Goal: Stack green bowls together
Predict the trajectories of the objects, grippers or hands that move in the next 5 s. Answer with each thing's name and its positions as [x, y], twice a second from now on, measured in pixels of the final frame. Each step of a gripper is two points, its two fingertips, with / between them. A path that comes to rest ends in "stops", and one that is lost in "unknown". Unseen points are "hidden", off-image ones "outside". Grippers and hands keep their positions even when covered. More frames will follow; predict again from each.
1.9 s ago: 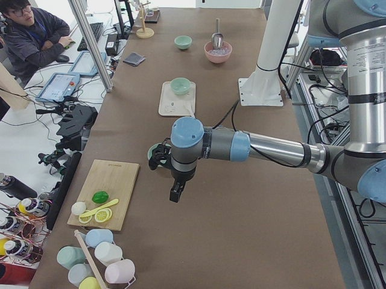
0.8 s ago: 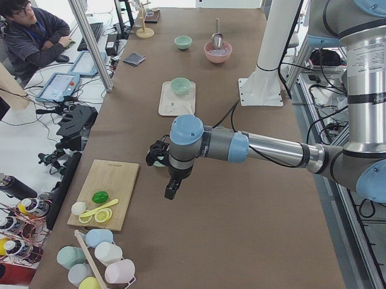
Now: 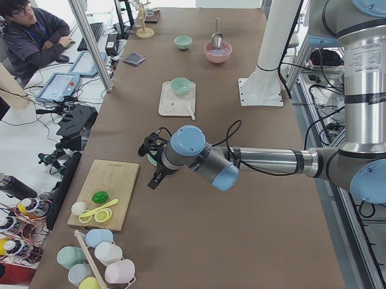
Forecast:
green bowl: [160, 156] [160, 156] [160, 156] [160, 156] [160, 156] [160, 156] [160, 156] [160, 156] [160, 156] [161, 155] [164, 139]
robot's left gripper: [153, 185]/[166, 166] [147, 172]/[156, 154] [146, 169]/[149, 152] [148, 169]/[150, 155] [151, 167]/[152, 158] [154, 167]/[156, 161] [157, 169]/[159, 164] [158, 168]/[159, 164] [159, 167]/[160, 164] [159, 167]/[160, 165] [159, 160]/[159, 159]

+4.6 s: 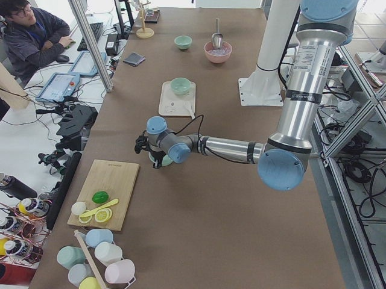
green bowl: [161, 155] [166, 133] [171, 110] [175, 88] [177, 85] [178, 83] [179, 80] [179, 81] stops
robot's left gripper: [160, 166]/[160, 165] [159, 155]/[159, 154] [163, 124]/[164, 123] [175, 98]/[175, 98] [181, 86]/[180, 86] [183, 86]/[183, 85] [181, 87]/[181, 86] [180, 88]/[180, 87] [180, 89]/[180, 88] stops

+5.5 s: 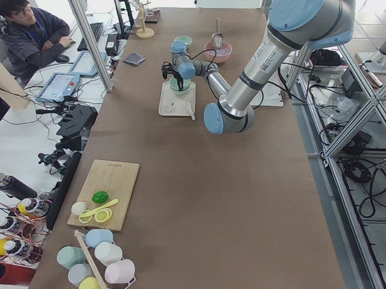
robot's left gripper: [180, 91]/[180, 91] [181, 91]/[181, 90] [181, 90]/[181, 90] [181, 90]/[181, 89] [181, 91]/[181, 87] [180, 89]/[179, 81] [180, 91]/[180, 80] [158, 117]/[164, 105] [148, 170]/[158, 153] [157, 187]/[166, 169] [161, 191]/[169, 172]
robot's right gripper: [194, 4]/outside [194, 4]/outside [194, 4]/outside [194, 4]/outside [194, 4]/outside [194, 3]/outside [190, 3]/outside [186, 12]/[186, 7] [181, 23]/[183, 18] [178, 32]/[180, 26] [179, 36]/[181, 30]

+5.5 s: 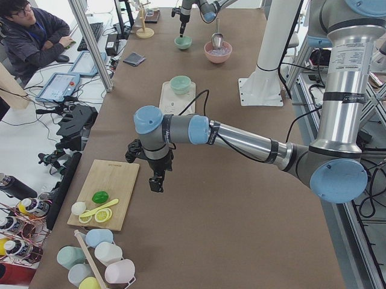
green bowl: [183, 42] [183, 42] [182, 42] [179, 40] [175, 37] [172, 36] [169, 39] [172, 52] [174, 62] [175, 69] [177, 75]
robot's left gripper: [161, 191]/[169, 171] [161, 190]/[169, 171] [161, 191]/[169, 171] [161, 190]/[169, 171] [161, 191]/[169, 171] [160, 194]/[168, 175] [158, 198]/[167, 179] [159, 201]/[168, 182] [164, 206]/[172, 186] [167, 209]/[175, 188] [169, 212]/[175, 192]
robot's right gripper: [180, 37]/[182, 33] [183, 38]/[184, 35] [184, 39]/[185, 36] [185, 38]/[185, 37] [182, 36]/[182, 36] [173, 29]/[173, 29] [171, 32]/[171, 32] [174, 46]/[174, 45] [177, 58]/[177, 58] [178, 66]/[178, 66] [179, 71]/[179, 71]

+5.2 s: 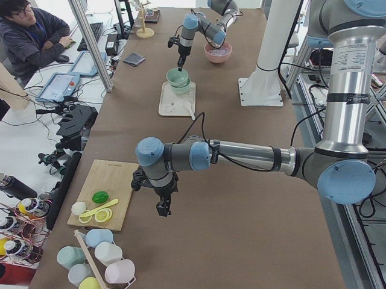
robot's right gripper: [180, 72]/[180, 72] [182, 73]/[182, 73] [182, 74]/[182, 73] [182, 74]/[182, 73] [180, 76]/[180, 75] [181, 77]/[181, 76] [179, 76]/[181, 70] [171, 59]/[173, 52] [169, 28]/[170, 21] [177, 11]/[176, 4] [191, 5]/outside

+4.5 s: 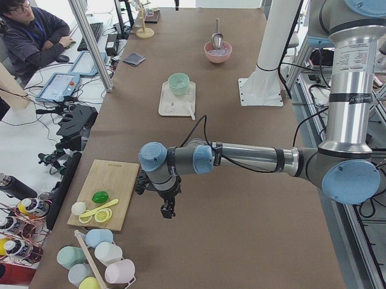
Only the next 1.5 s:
robot's right gripper: [177, 10]/[176, 4] [191, 5]/outside [199, 10]/[198, 4] [198, 10]/[197, 4]

